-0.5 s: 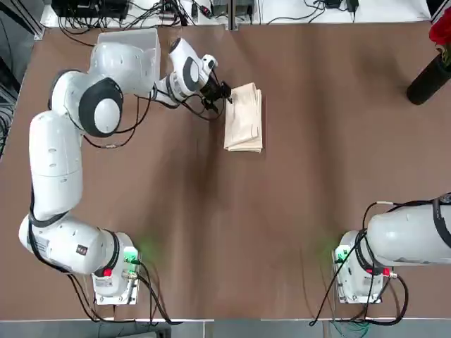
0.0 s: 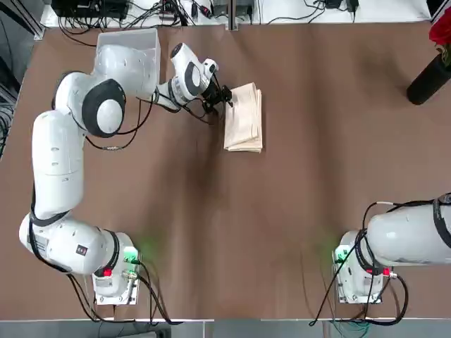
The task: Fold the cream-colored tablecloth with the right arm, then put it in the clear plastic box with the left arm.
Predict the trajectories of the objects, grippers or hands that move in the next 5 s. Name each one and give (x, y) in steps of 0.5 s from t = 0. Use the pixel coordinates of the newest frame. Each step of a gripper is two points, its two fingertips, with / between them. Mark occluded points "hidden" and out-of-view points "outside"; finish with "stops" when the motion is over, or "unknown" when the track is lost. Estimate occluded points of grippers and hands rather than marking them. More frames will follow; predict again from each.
cream-colored tablecloth: (244, 118) (244, 119) (244, 119) (243, 116) (242, 109) (237, 102) (215, 89) (178, 77) (145, 67) (126, 62) (118, 63)
left gripper: (233, 106)/(220, 115) (236, 110)/(228, 115) (240, 113)/(236, 115) (240, 109)/(238, 111) (238, 101)/(236, 102) (233, 91)/(231, 93) (213, 77)/(211, 78) (178, 63)/(175, 65) (146, 52)/(143, 54) (127, 48)/(124, 50) (120, 48)/(117, 51)

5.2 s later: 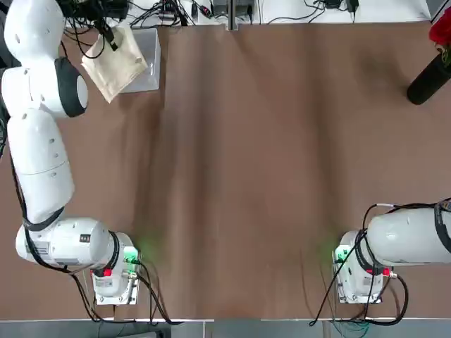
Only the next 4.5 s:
cream-colored tablecloth: (115, 63) (118, 61) (121, 60) (124, 58) (127, 58) (130, 60) stops
left gripper: (117, 49)/(114, 51) (121, 49)/(118, 51) (125, 50)/(123, 51) (128, 50)/(126, 52) (131, 49)/(124, 48) (134, 46)/(116, 41) outside outside outside outside

